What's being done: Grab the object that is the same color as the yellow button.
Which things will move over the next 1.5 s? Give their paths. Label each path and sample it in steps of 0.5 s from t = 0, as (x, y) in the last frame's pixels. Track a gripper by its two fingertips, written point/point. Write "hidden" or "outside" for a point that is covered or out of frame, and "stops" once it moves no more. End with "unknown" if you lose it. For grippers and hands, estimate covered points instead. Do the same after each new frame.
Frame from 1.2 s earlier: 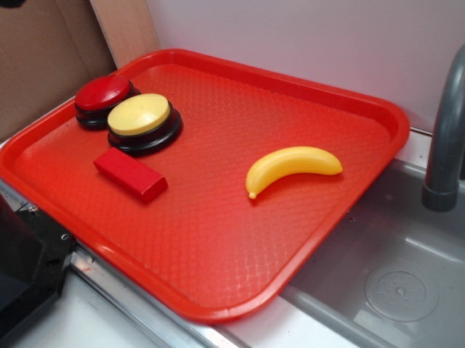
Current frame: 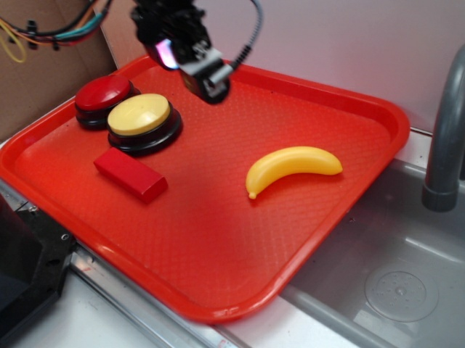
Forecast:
yellow toy banana: (290, 164) (290, 164) (287, 160) (253, 107)
robot's right gripper: (189, 71)/(222, 95) (270, 132)/(297, 162) (286, 159)/(309, 186) (250, 117)/(272, 134)

